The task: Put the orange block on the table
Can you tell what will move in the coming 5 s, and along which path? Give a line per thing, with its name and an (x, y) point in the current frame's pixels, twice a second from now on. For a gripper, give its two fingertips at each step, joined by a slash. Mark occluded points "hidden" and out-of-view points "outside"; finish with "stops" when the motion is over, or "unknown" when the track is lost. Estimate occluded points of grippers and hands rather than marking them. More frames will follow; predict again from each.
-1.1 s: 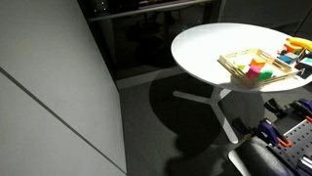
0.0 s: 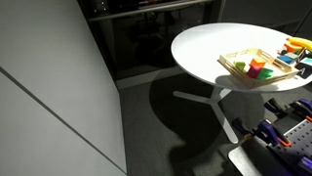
gripper: outside outside/(308, 13) (308, 12)/(291, 18) (293, 19)/(278, 24) (286, 23)/(270, 27) (285, 24)/(269, 28) (277, 36)/(262, 40) (273, 45)/(256, 49) (269, 52)/(252, 56) (267, 58)/(252, 62) (262, 61)/(253, 63)

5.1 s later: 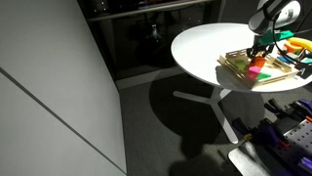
orange block: (257, 63) (256, 53) (245, 50) (235, 52) (226, 56) (222, 63) (219, 65) stops
gripper: (262, 60)/(253, 62) (260, 51)/(251, 54) (249, 48)/(241, 51) (239, 47)/(231, 50) (229, 52)/(222, 56) (225, 59)/(219, 63) (226, 56)/(218, 63) (231, 52)/(222, 59) (244, 50)/(233, 57) (258, 49)/(247, 56) (262, 44)/(250, 51)

